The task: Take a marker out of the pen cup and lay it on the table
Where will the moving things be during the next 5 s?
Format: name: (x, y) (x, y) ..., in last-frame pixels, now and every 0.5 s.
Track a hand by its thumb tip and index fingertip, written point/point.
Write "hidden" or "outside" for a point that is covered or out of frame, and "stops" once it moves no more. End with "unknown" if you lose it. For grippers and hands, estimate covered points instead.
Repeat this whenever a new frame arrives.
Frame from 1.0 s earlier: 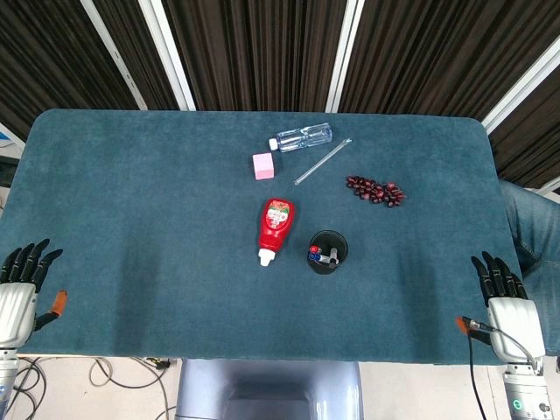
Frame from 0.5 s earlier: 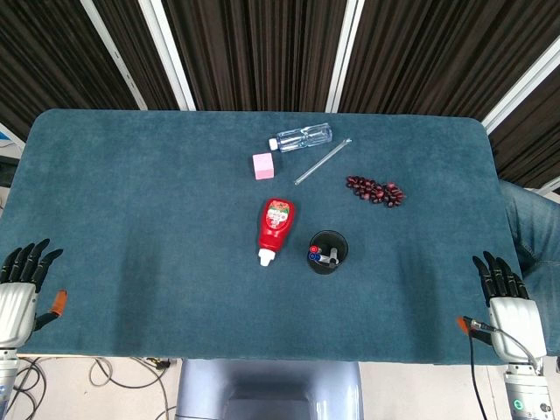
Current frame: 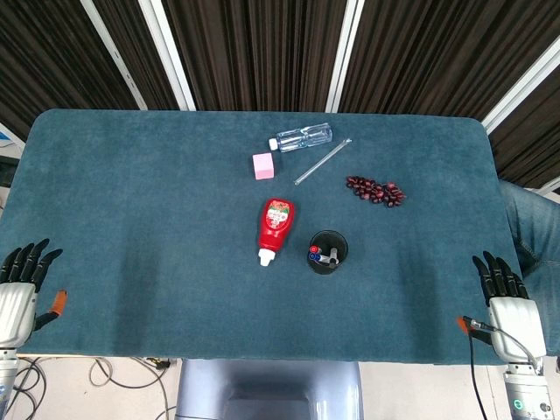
right hand: (458, 318)/(473, 256) (450, 319)/(465, 257) (410, 308)/(420, 243) (370, 291)/(377, 236) (340, 278)/(340, 244) (332, 277)/(333, 251) (334, 272)/(335, 253) (335, 269)/(334, 254) (332, 269)/(332, 255) stops

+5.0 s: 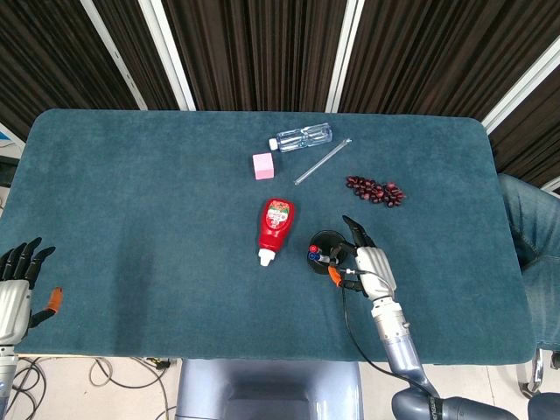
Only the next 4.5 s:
white marker with black cap: (333, 257) (333, 257) (333, 255) (337, 246) (345, 230) (365, 212) (362, 227) (360, 252) stops
right hand: (330, 267)/(332, 257) (330, 266)/(332, 257) (331, 264)/(332, 255) (337, 253)/(338, 245) (347, 237)/(348, 229) (367, 215)/(369, 207) (366, 228)/(367, 220) (359, 263)/(368, 207) (386, 265)/(398, 203) (444, 309)/(452, 248)

